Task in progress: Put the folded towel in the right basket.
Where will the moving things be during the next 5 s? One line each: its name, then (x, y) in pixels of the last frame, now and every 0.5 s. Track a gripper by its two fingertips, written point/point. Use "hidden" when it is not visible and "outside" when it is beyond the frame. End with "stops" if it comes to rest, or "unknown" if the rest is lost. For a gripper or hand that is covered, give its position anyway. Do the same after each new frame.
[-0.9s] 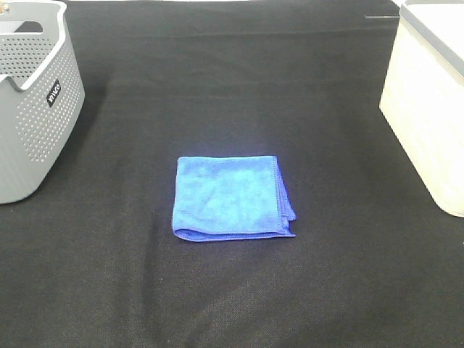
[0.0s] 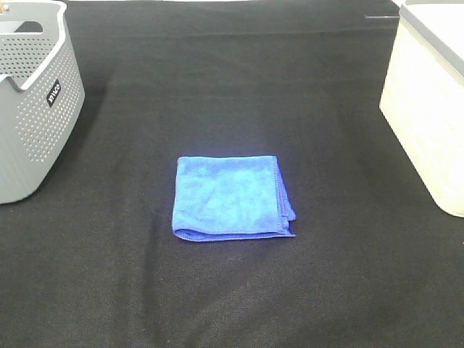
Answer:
black robot gripper: outside outside outside outside outside outside outside outside (297, 125)/(356, 155) (274, 151)/(326, 177) (271, 170)/(321, 194)

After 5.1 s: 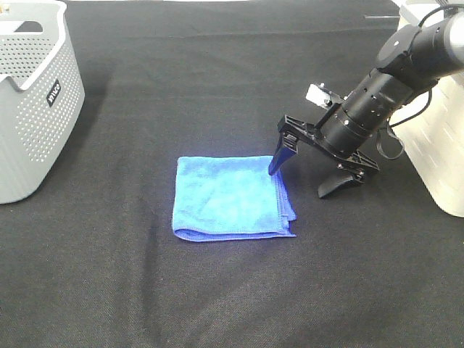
folded blue towel: (230, 199) (222, 200) (205, 202) (230, 131) (360, 1) hidden hidden hidden hidden hidden hidden
black robot gripper: (271, 173)/(320, 196) (245, 184)/(282, 199) (210, 203)/(223, 204) (221, 125)/(231, 128) outside outside outside outside outside outside outside

